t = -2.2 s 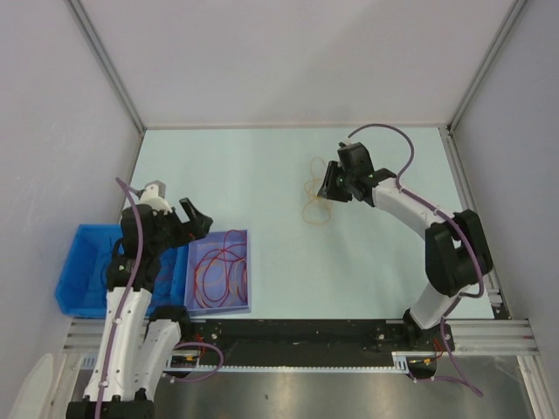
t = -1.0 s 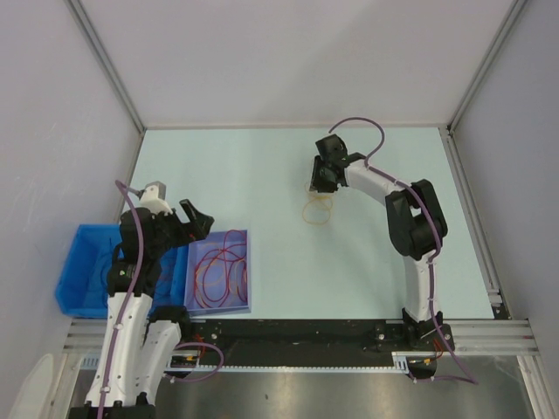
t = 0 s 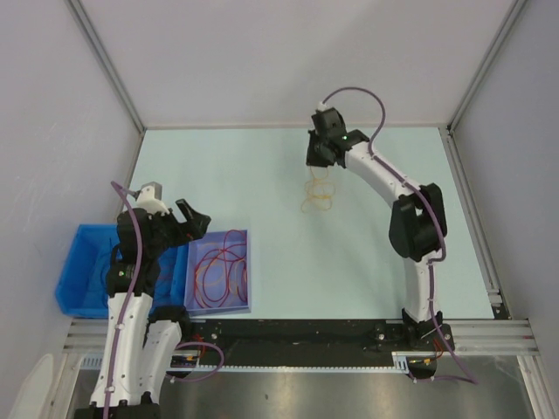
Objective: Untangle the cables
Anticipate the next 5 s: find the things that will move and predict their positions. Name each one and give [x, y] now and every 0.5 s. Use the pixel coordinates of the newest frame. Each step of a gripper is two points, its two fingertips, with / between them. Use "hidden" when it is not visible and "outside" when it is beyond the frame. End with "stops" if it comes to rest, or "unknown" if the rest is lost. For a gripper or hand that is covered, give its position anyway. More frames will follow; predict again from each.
thin orange cable: [318, 190] [302, 164] [291, 265] [311, 246] [317, 244] [321, 245] [329, 243] [325, 247] [321, 250] [319, 253] [319, 255]
robot's left gripper: [183, 225]/[208, 218] [182, 224]/[207, 217] [186, 223]/[210, 218] [250, 243]/[273, 251] [289, 257]/[311, 273] [300, 262]/[312, 272] [314, 250]/[314, 250] [320, 240]/[320, 240] [314, 240]/[314, 240] [322, 239]/[327, 242] [304, 229]/[329, 243]
robot's right gripper: [309, 164]/[309, 164] [329, 74]/[329, 74] [313, 159]/[313, 159] [347, 149]/[347, 149] [364, 149]/[364, 149] [366, 152]/[366, 152] [360, 161]/[360, 161] [325, 208]/[325, 208] [313, 198]/[313, 198] [328, 212]/[330, 212] [337, 214]/[339, 215]

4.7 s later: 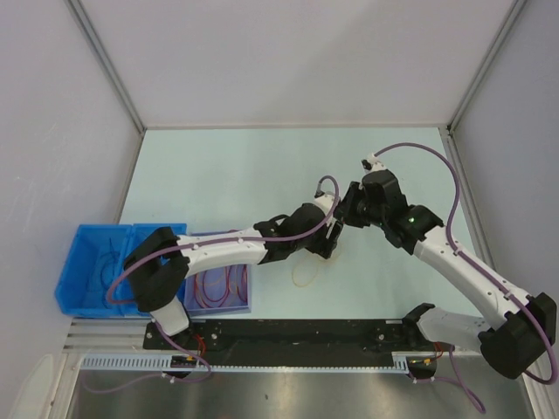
thin orange cable: [319, 255] [319, 255] [319, 251] [322, 229] [285, 195] [233, 225] [227, 245] [224, 262] stops
robot's left gripper: [315, 231]/[335, 243] [300, 234]/[325, 247] [310, 238]/[321, 243] [320, 219]/[320, 219] [272, 184]/[272, 184] [222, 216]/[222, 216] [228, 235]/[228, 235] [215, 261]/[215, 261] [213, 264]/[213, 264] [205, 266]/[228, 253] [185, 237]/[214, 226]
robot's right gripper: [333, 213]/[334, 214] [345, 210]/[352, 211] [356, 209]/[363, 212] [356, 211]/[362, 213] [354, 212]/[360, 214] [345, 217]/[350, 218] [343, 218]/[348, 219] [344, 221]/[349, 222] stops

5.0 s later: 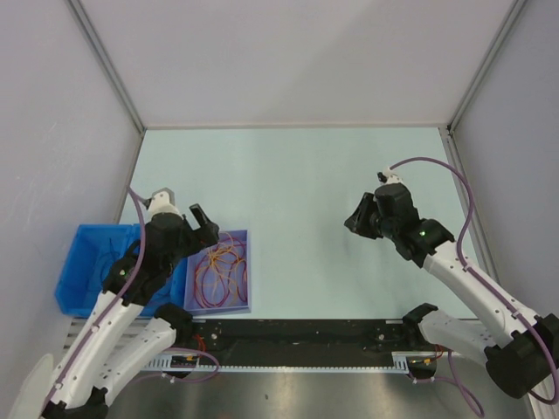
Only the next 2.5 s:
robot's left gripper: [187, 237]/[215, 226] [162, 230]/[191, 222] [170, 228]/[201, 222] [178, 228]/[208, 224] stops
robot's right gripper: [346, 223]/[351, 224] [315, 241]/[336, 241] [308, 235]/[331, 236] [345, 200]/[372, 206] [387, 214]/[416, 219] [397, 203]/[425, 211]

